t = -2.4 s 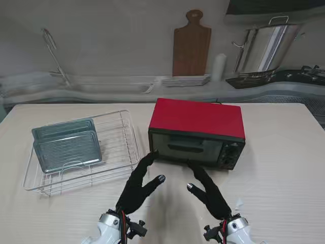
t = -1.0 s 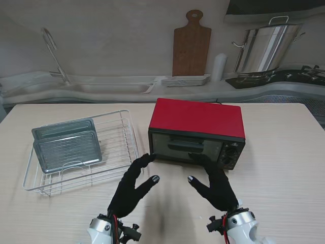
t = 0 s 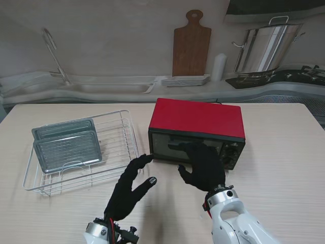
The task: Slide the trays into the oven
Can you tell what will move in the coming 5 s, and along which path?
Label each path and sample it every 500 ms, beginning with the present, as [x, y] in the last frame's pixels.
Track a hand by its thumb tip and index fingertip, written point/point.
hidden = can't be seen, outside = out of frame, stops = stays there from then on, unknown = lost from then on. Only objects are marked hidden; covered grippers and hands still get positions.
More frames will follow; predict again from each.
glass oven door with black handle: [186, 149] [186, 149] [186, 149] [186, 151] [185, 156] [185, 162] [184, 168] [184, 175] [183, 179] stops
right black-gloved robot hand: [179, 166]/[169, 146] [181, 164]/[179, 145] [182, 165]/[183, 145] [181, 170]/[182, 150] [181, 181]/[182, 160] [181, 195]/[181, 172] [182, 206]/[181, 182] [182, 216]/[180, 193] [181, 220]/[179, 198] [180, 221]/[179, 200] [181, 223]/[179, 200]

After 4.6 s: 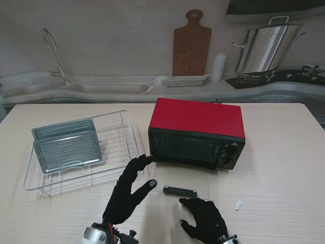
left black-gloved robot hand: [155, 182]/[154, 158] [155, 182]/[154, 158] [156, 182]/[156, 158] [161, 181]/[159, 158] [164, 179]/[162, 158] [164, 178]/[160, 154] [162, 176]/[153, 148] [142, 167]/[131, 138] [101, 154]/[93, 132] [70, 143]/[61, 126] [55, 140]/[49, 125]
right black-gloved robot hand: [180, 221]/[179, 200] [181, 224]/[179, 200] [183, 208]/[182, 183] [185, 185]/[185, 162] [186, 177]/[186, 155] [185, 174]/[185, 150] [184, 174]/[185, 147] [186, 173]/[187, 146] [188, 172]/[189, 145] stops

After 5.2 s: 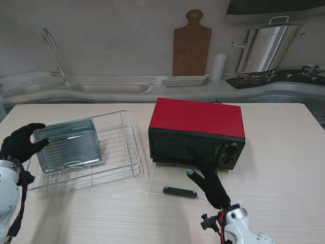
ribbed metal baking tray: [68, 151] [68, 151] [68, 152] [67, 153] [67, 153] [69, 152] [75, 148] [94, 149] [123, 159] [139, 166] [148, 168]
left black-gloved robot hand: [50, 140]/[45, 126] [54, 141]/[50, 130] [53, 147]/[51, 137] [49, 148]/[51, 139] [47, 146]/[52, 140] [46, 145]/[52, 140] [47, 143]/[53, 137] [63, 143]/[70, 136] [94, 151]/[102, 145] [109, 155]/[118, 149] [117, 155]/[127, 150]
right black-gloved robot hand: [188, 171]/[189, 145] [189, 170]/[189, 145] [190, 170]/[190, 145] [190, 169]/[191, 145] [191, 169]/[191, 144] [192, 168]/[192, 144] [192, 167]/[193, 144] [192, 168]/[193, 145] [188, 172]/[189, 147] [179, 184]/[181, 155] [172, 187]/[172, 161]

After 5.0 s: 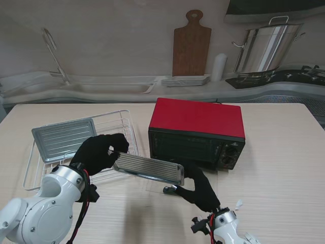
ribbed metal baking tray: [148, 168] [153, 171] [155, 172] [154, 173] [155, 172] [157, 169] [164, 167] [174, 168] [178, 169] [179, 171] [181, 171]
left black-gloved robot hand: [117, 155]/[127, 150] [124, 156]/[133, 152] [126, 157]/[136, 152] [126, 156]/[137, 151] [138, 159]/[141, 139] [140, 159]/[139, 132] [137, 165]/[136, 134] [144, 180]/[144, 149] [152, 185]/[153, 156] [157, 188]/[162, 158] [162, 177]/[166, 150]
right black-gloved robot hand: [172, 187]/[172, 161] [170, 185]/[173, 167] [169, 184]/[174, 171] [169, 185]/[175, 174] [169, 183]/[177, 173] [171, 178]/[180, 170] [179, 175]/[186, 168] [188, 176]/[194, 168] [193, 177]/[198, 169] [193, 178]/[198, 171] [195, 178]/[199, 171]

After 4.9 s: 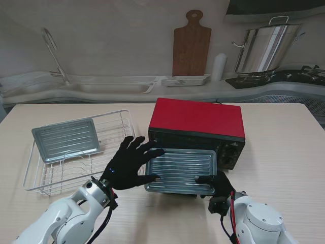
ribbed metal baking tray: [181, 171] [182, 171] [182, 171] [184, 170] [184, 168] [183, 166] [183, 166] [183, 165] [183, 164] [183, 162] [184, 160]
left black-gloved robot hand: [160, 178]/[165, 151] [167, 172]/[172, 145] [169, 173]/[175, 147] [172, 174]/[180, 149] [170, 173]/[178, 148] [169, 172]/[178, 146] [170, 171]/[178, 145] [170, 170]/[179, 144] stops
right black-gloved robot hand: [195, 178]/[199, 171] [196, 177]/[199, 170] [196, 177]/[199, 170] [198, 176]/[201, 170] [198, 174]/[200, 168] [197, 173]/[199, 167] [197, 172]/[199, 166] [197, 171]/[199, 165] [196, 169]/[199, 164] [196, 167]/[199, 162] [197, 165]/[199, 161]

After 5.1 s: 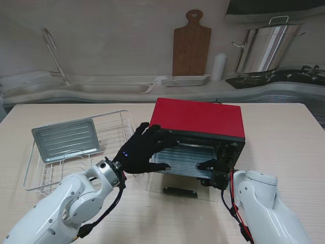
ribbed metal baking tray: [184, 160] [183, 160] [183, 160] [183, 159] [183, 156] stops
right black-gloved robot hand: [197, 165]/[200, 161] [197, 165]/[200, 160] [197, 165]/[199, 160] [197, 164]/[199, 160] [197, 162]/[199, 158] [197, 160]/[199, 157] [197, 158]/[199, 157] [199, 155]/[199, 158] [202, 154]/[200, 159] [204, 153]/[202, 161] [206, 153]/[203, 162]

